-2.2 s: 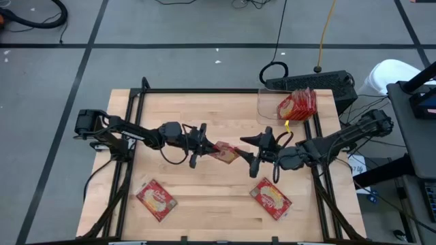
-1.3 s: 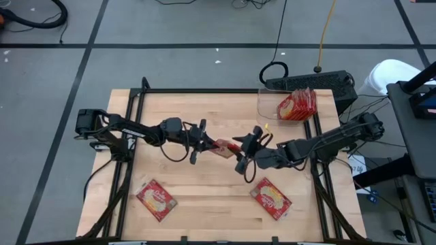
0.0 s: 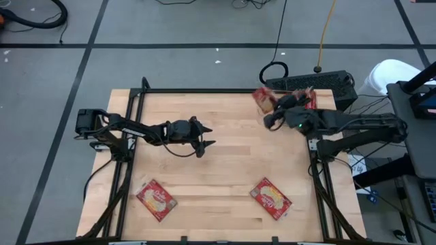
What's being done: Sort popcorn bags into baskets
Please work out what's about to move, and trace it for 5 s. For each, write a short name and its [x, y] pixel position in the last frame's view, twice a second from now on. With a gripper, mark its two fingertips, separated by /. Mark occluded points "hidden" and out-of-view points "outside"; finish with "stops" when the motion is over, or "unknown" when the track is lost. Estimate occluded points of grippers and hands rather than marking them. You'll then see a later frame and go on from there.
red popcorn bag: [264, 99] [276, 94] [277, 95] [278, 99] [279, 104] [282, 107] [284, 107] stops
robot's right gripper: [270, 99]/[270, 99] [285, 92]/[285, 92] [278, 96]/[278, 96] [281, 99]/[281, 99] [280, 101]/[280, 101] [279, 105]/[279, 105] [287, 106]/[287, 106] [288, 106]/[288, 106] [288, 106]/[290, 106] [292, 104]/[297, 101] [294, 100]/[299, 98]

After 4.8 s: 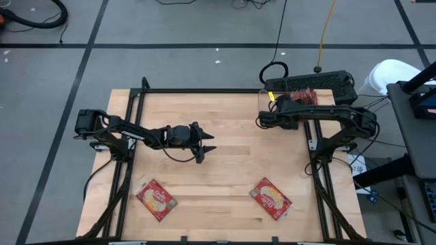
robot's left gripper: [214, 138]/[216, 148] [214, 138]/[216, 148] [214, 140]/[216, 150] [214, 141]/[216, 151] [214, 142]/[216, 151] [214, 142]/[216, 151] [214, 142]/[216, 151] [214, 142]/[216, 151] [217, 147]/[218, 156] stops
robot's right gripper: [294, 102]/[299, 100] [290, 99]/[296, 97] [260, 134]/[264, 129] [262, 172]/[263, 167] [261, 184]/[262, 178] [259, 183]/[259, 173] [263, 182]/[263, 176] [260, 180]/[260, 180] [253, 168]/[253, 168] [259, 181]/[261, 178] [262, 185]/[265, 181]

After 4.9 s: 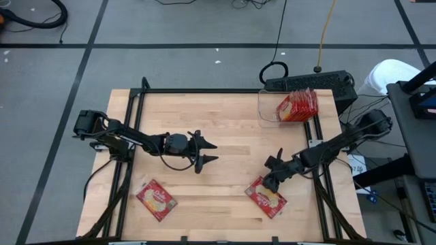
red popcorn bag: [266, 197] [257, 183] [249, 169] [240, 155] [239, 150] [237, 146] [236, 141] [234, 145] [231, 148] [230, 150] [229, 151]
robot's left gripper: [217, 148]/[218, 158] [217, 148]/[218, 158] [217, 148]/[218, 158] [218, 145]/[219, 155] [222, 141]/[223, 154] [231, 142]/[231, 152] [232, 142]/[232, 143] [230, 146]/[230, 147] [227, 147]/[227, 148] [226, 150]/[225, 151] [223, 149]/[222, 151]
robot's right gripper: [262, 185]/[265, 181] [258, 182]/[259, 182] [244, 168]/[244, 168] [245, 148]/[245, 148] [249, 141]/[249, 141] [246, 138]/[246, 138] [244, 136]/[244, 136] [244, 148]/[247, 142] [238, 147]/[242, 140] [237, 147]/[241, 139] [233, 149]/[235, 144]

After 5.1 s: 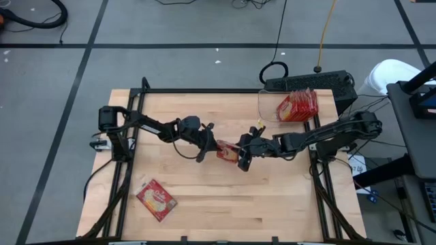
red popcorn bag: [228, 151] [234, 145] [245, 133] [260, 116] [275, 100] [278, 98] [279, 102] [280, 105] stops
robot's left gripper: [222, 149]/[222, 151] [223, 145]/[222, 150] [214, 127]/[218, 137] [217, 137]/[219, 146] stops
robot's right gripper: [232, 149]/[233, 146] [233, 146]/[233, 146] [250, 127]/[251, 127] [271, 105]/[271, 105] [285, 98]/[285, 98] [281, 99]/[281, 99] [281, 103]/[282, 103] [283, 106]/[283, 106] [283, 108]/[283, 108] stops

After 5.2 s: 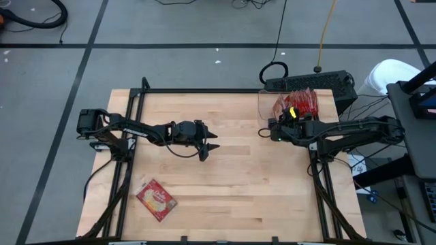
red popcorn bag: [157, 200] [157, 200] [157, 200] [157, 200] [157, 200] [157, 200] [157, 200] [158, 201] [182, 179] stops
robot's left gripper: [218, 137]/[220, 146] [218, 137]/[220, 146] [217, 137]/[219, 146] [213, 140]/[215, 149] [188, 148]/[190, 156] [163, 161]/[166, 170] [152, 195]/[153, 205] [157, 207]/[158, 212] [180, 191]/[181, 195] [167, 172]/[169, 179] [166, 168]/[168, 181]
robot's right gripper: [283, 109]/[284, 109] [283, 109]/[288, 108] [286, 105]/[292, 104] [275, 99]/[281, 97] [244, 136]/[247, 132] [233, 174]/[234, 168] [234, 185]/[234, 179] [237, 191]/[237, 185] stops

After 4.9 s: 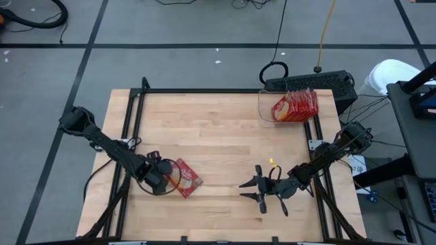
red popcorn bag: [183, 178] [188, 168] [202, 163] [213, 163] [217, 181] [220, 182] [224, 155] [221, 146] [221, 148] [225, 148] [243, 153]
robot's left gripper: [164, 166]/[166, 179] [170, 173]/[171, 175] [186, 160]/[186, 160] [200, 153]/[200, 153] [206, 167]/[206, 168] [210, 170]/[210, 170] [208, 149]/[208, 149] [209, 141]/[209, 141] [209, 142]/[209, 142] [210, 143]/[211, 146] [210, 149]/[212, 159]
robot's right gripper: [240, 194]/[239, 188] [238, 190]/[238, 184] [235, 177]/[237, 171] [244, 174]/[246, 167] [231, 178]/[234, 169] [229, 184]/[231, 173] [238, 188]/[240, 178] [231, 167]/[235, 158] [227, 159]/[229, 151] [232, 159]/[232, 159] [254, 161]/[254, 161]

